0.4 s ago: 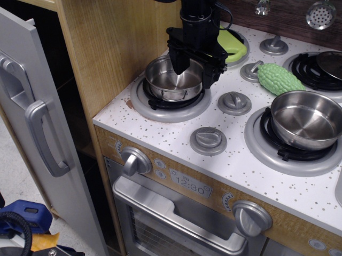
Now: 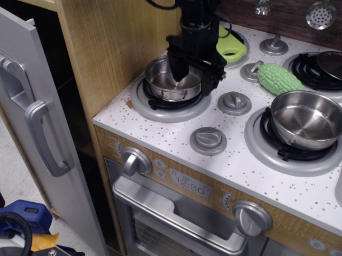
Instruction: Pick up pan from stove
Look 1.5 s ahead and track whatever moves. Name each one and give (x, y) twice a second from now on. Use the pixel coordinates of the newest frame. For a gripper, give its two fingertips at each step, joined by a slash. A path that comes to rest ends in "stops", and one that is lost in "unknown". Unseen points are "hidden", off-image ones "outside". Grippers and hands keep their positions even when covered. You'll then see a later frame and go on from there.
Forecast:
small steel pot with handles: (175, 78) (175, 78) (173, 71) (171, 54)
black robot gripper: (177, 82)/(205, 96) (179, 89)/(203, 103) (184, 86)/(197, 95) (188, 70)/(195, 77)

